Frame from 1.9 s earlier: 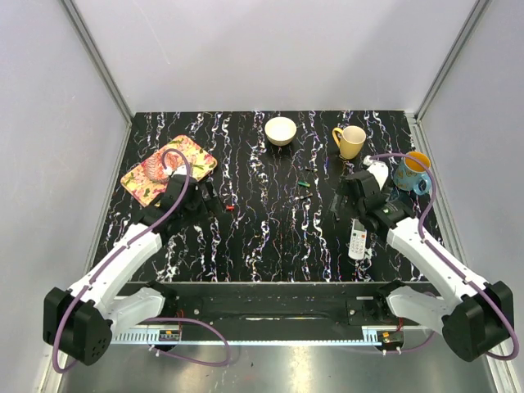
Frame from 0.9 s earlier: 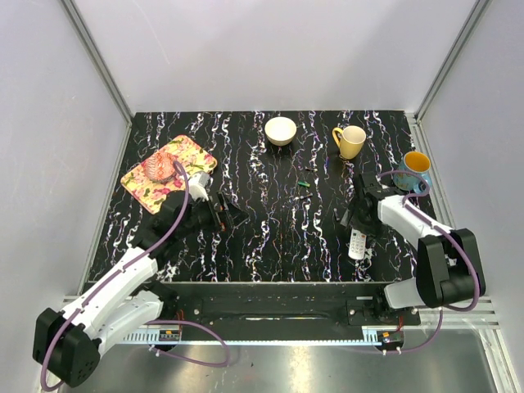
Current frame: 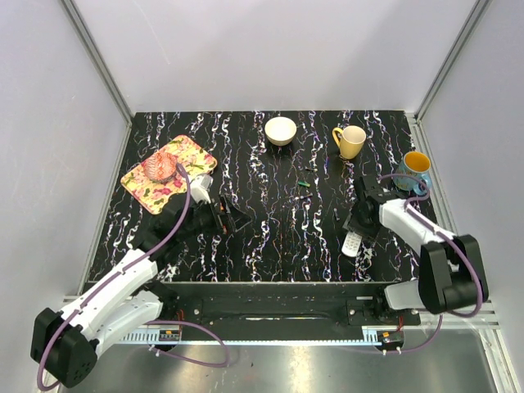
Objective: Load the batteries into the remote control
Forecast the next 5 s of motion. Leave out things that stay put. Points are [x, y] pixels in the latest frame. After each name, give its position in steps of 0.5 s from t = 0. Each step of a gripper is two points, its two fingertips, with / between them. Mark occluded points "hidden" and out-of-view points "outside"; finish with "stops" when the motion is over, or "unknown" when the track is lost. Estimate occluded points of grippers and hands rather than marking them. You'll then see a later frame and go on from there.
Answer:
white remote control: [355, 237] [317, 218] [280, 206] [275, 207] [274, 207] [274, 207] [274, 207] [270, 206] [267, 203] [258, 200] [254, 193]
left gripper: [252, 219]/[235, 232] [242, 217]/[226, 234] [231, 217]/[217, 234] [230, 220]/[216, 235] [249, 196]/[242, 208] [278, 192]/[262, 196] [283, 198]/[265, 199] [278, 199]/[262, 199] [275, 194]/[259, 196] [265, 190]/[254, 195] [258, 183]/[251, 189]
right gripper: [346, 227]/[364, 235] [309, 212]/[326, 215] [270, 203]/[290, 204] [263, 205]/[288, 207] [285, 211]/[302, 210] [297, 219]/[314, 220] [300, 224]/[318, 225] [300, 225]/[318, 227] [299, 221]/[315, 223] [274, 210]/[284, 219] [258, 208]/[268, 216]

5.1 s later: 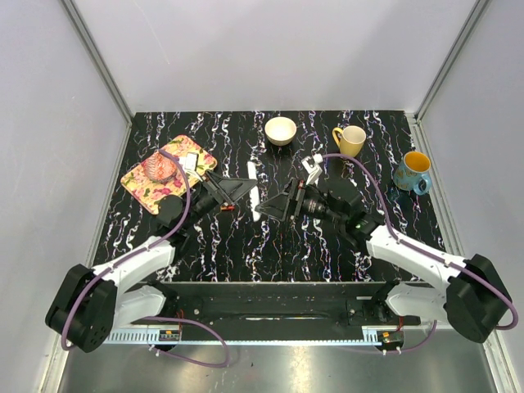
white remote control: [254, 192] [254, 192] [254, 192] [269, 188] [279, 198] [281, 202] [280, 201] [262, 203] [243, 199] [237, 195] [242, 198]
white battery cover: hidden hidden hidden [272, 204] [283, 213] [285, 217] [282, 216] [267, 217] [254, 213] [248, 209] [252, 213]
left gripper: [257, 182]/[251, 188] [258, 183]/[251, 188] [258, 183]/[251, 188] [255, 176]/[243, 190] [277, 187]/[266, 197] [283, 189]/[274, 199] [283, 188]/[274, 196] [267, 191]/[257, 198] [245, 188]/[237, 197] [238, 184]/[231, 195] [244, 185]/[236, 196]
right gripper: [255, 209]/[265, 215] [249, 207]/[259, 213] [248, 207]/[259, 213] [265, 202]/[274, 208] [275, 210]/[284, 216] [276, 214]/[286, 219] [275, 213]/[286, 218] [275, 209]/[285, 219] [265, 214]/[274, 220] [258, 203]/[267, 210] [253, 209]/[262, 215]

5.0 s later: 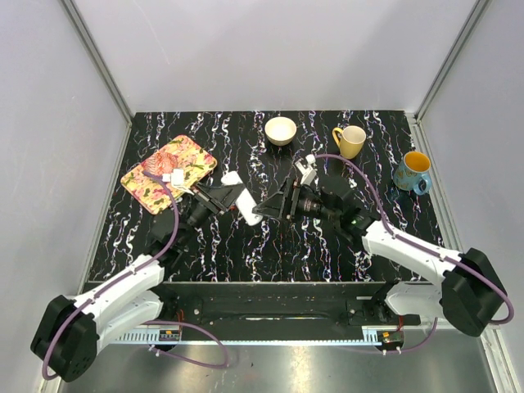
white remote control: [242, 198] [251, 202] [254, 209] [257, 212] [256, 211] [256, 206] [243, 198] [239, 197] stops
white battery cover: [252, 213] [258, 219] [260, 225] [263, 228] [263, 227] [264, 221] [255, 210] [251, 208] stops
left gripper: [245, 185]/[237, 196] [255, 188]/[246, 196] [256, 192]/[247, 201] [262, 195]/[252, 202] [264, 199]/[253, 204] [263, 196]/[252, 202] [247, 187]/[238, 196] [243, 186]/[234, 196] stops
right gripper: [252, 210]/[262, 215] [250, 213]/[260, 218] [252, 219]/[263, 223] [254, 223]/[265, 226] [255, 222]/[265, 224] [260, 216]/[270, 220] [265, 209]/[271, 216] [254, 203]/[262, 209] [251, 199]/[260, 207] stops

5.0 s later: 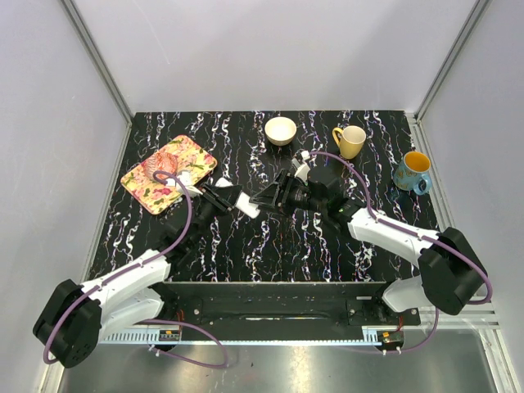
white remote control: [237, 197] [237, 197] [237, 196] [237, 198] [238, 199] [240, 198] [241, 198] [240, 198] [252, 206] [256, 207] [245, 198]
white battery cover: [249, 208] [248, 207] [248, 207] [249, 208] [250, 210] [251, 209] [251, 209] [252, 209] [260, 218] [295, 259] [295, 259]
left gripper: [242, 187]/[232, 196] [240, 185]/[232, 196] [240, 185]/[232, 196] [241, 186]/[233, 197] [243, 187]/[234, 198] [244, 187]/[235, 197] [245, 187]/[236, 197] [243, 187]/[235, 197] [256, 196]/[246, 204] [261, 196]/[251, 204] [250, 187]/[240, 197]
right gripper: [249, 200]/[259, 208] [250, 201]/[259, 209] [251, 202]/[259, 209] [250, 203]/[259, 210] [250, 204]/[259, 211] [256, 208]/[260, 211] [258, 209]/[261, 212] [259, 210]/[262, 213] [264, 220]/[267, 223] [275, 220]/[282, 226] [294, 223]/[304, 229]

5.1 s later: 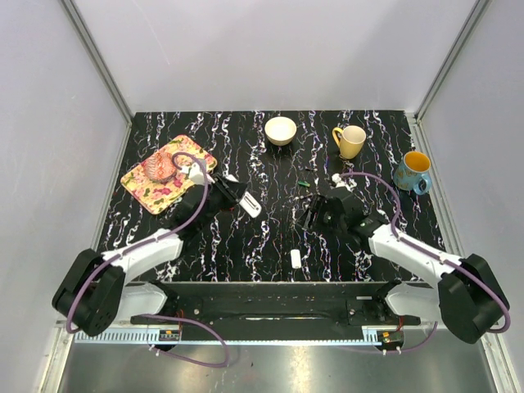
white remote control: [242, 196] [236, 213] [239, 222] [241, 227] [242, 227] [248, 223] [259, 215] [267, 215] [271, 215] stops
black battery: hidden [336, 214] [336, 214] [335, 214] [333, 216] [320, 215] [292, 211] [273, 216] [271, 220] stops
left gripper: [247, 185]/[237, 196] [241, 202]/[231, 212] [244, 211]/[233, 220] [246, 216]/[235, 224] [247, 216]/[236, 225] [252, 212]/[241, 220] [263, 204]/[252, 212] [271, 203]/[260, 210] [274, 201]/[263, 209] stops
right gripper: [298, 223]/[308, 230] [327, 195]/[338, 201] [331, 207]/[343, 210] [330, 213]/[340, 215] [329, 215]/[336, 216] [317, 214]/[322, 217] [289, 208]/[294, 213] [271, 214]/[276, 217] stops

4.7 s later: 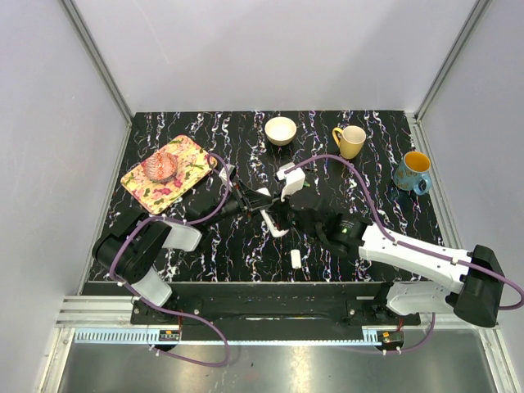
white remote control: [272, 213] [271, 214] [271, 215] [269, 218] [258, 217] [241, 217] [235, 218] [235, 220] [236, 222] [238, 224] [239, 225]
black battery: [273, 219] [273, 221] [273, 223] [272, 227] [262, 227] [247, 225] [242, 226] [242, 228] [243, 230] stops
left gripper: [276, 199]/[264, 207] [277, 200]/[265, 208] [278, 202]/[266, 209] [276, 206]/[264, 213] [265, 207]/[252, 215] [247, 206]/[236, 216] [240, 207]/[230, 217] [239, 209]/[230, 219] [241, 211]/[231, 220] [244, 213]/[232, 222] [245, 214]/[234, 223]
right gripper: [270, 217]/[275, 221] [270, 216]/[275, 221] [273, 214]/[278, 219] [290, 210]/[295, 214] [318, 205]/[324, 209] [324, 217]/[332, 222] [323, 223]/[332, 229] [317, 208]/[327, 218] [309, 209]/[320, 216] [309, 217]/[320, 219] [312, 218]/[321, 219]

